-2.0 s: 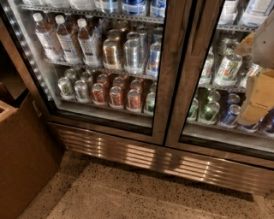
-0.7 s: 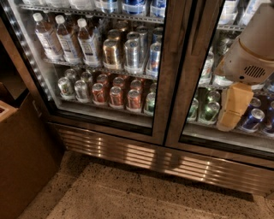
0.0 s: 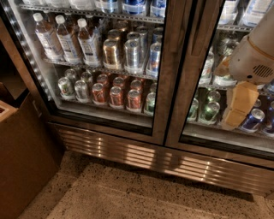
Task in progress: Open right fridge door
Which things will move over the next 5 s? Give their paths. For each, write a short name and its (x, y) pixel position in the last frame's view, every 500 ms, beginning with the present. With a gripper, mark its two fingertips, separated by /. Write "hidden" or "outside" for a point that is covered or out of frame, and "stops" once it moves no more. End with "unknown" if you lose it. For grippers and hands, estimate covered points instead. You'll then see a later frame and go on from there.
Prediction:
glass fridge door with steel frame: (226, 81) (226, 81) (226, 81) (226, 81) (225, 82) (221, 80) stops
robot gripper: (215, 72)/(226, 128) (215, 72)/(236, 124) (212, 71)/(235, 122) (209, 70)/(234, 119) (205, 68)/(235, 115) (197, 65)/(221, 107) (197, 81)/(218, 130) (201, 75)/(221, 127) (206, 66)/(228, 121) (214, 56)/(235, 116) (213, 53)/(237, 114)

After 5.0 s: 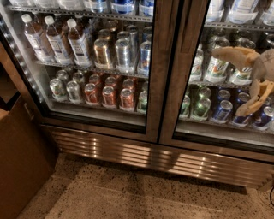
robot gripper: (213, 53)/(237, 114) (208, 51)/(235, 111) (208, 50)/(233, 109) (214, 46)/(231, 106) (215, 44)/(228, 105) (219, 37)/(231, 100) (223, 29)/(234, 96) (219, 24)/(230, 93) (199, 24)/(214, 95) (189, 29)/(204, 98) (188, 38)/(202, 101)

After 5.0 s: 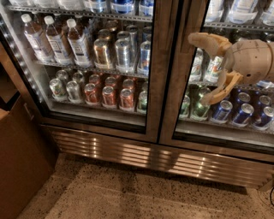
glass fridge door with steel frame: (220, 80) (220, 80) (220, 80) (220, 80) (220, 80) (220, 80) (220, 80) (222, 81) (226, 83) (228, 85) (228, 85)
robot gripper: (188, 38)/(202, 101) (190, 38)/(203, 101) (193, 37)/(205, 99) (197, 34)/(207, 96) (202, 26)/(205, 85) (205, 18)/(203, 75) (200, 18)/(196, 76) (195, 19)/(189, 77) (195, 21)/(190, 76) (194, 23)/(187, 72) (193, 23)/(182, 58)

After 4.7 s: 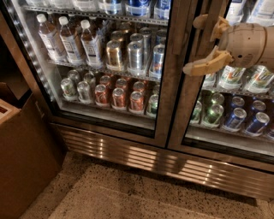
glass fridge door with steel frame: (228, 85) (228, 85) (228, 85) (227, 83) (225, 79) (225, 76) (224, 74) (225, 73) (225, 73) (226, 73) (223, 72)
robot gripper: (194, 23)/(184, 69) (193, 23)/(181, 52) (192, 24)/(182, 43) (192, 23)/(183, 41) (188, 24)/(182, 41) (188, 24)/(182, 42) (190, 25)/(184, 41) (191, 26)/(186, 39) (193, 29)/(190, 37) (193, 32)/(191, 47) (196, 18)/(199, 70)

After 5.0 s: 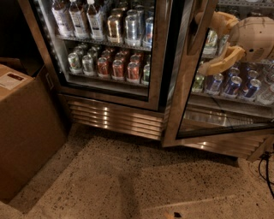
glass fridge door with steel frame: (223, 72) (224, 72) (224, 72) (225, 73) (225, 73) (225, 73) (227, 74) stops
robot gripper: (196, 18)/(199, 70) (198, 16)/(199, 71) (213, 12)/(209, 68) (231, 9)/(222, 65) (227, 12)/(219, 70) (216, 21)/(210, 80) (208, 33)/(205, 96) (206, 39)/(204, 107) (212, 33)/(210, 98) (222, 24)/(218, 87) (236, 17)/(227, 78)

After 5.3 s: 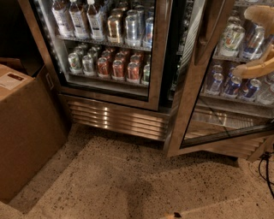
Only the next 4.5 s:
glass fridge door with steel frame: (228, 74) (228, 74) (227, 74) (227, 74) (228, 74) (228, 75) (230, 77) (236, 84) (241, 103) (245, 120)
robot gripper: (245, 12)/(233, 72) (243, 15)/(231, 74) (233, 31)/(223, 86) (220, 54)/(214, 104) (214, 64)/(208, 113) (213, 69)/(207, 122) (212, 85)/(208, 145) (213, 101)/(212, 164) (213, 104)/(212, 170) (212, 103)/(211, 170)

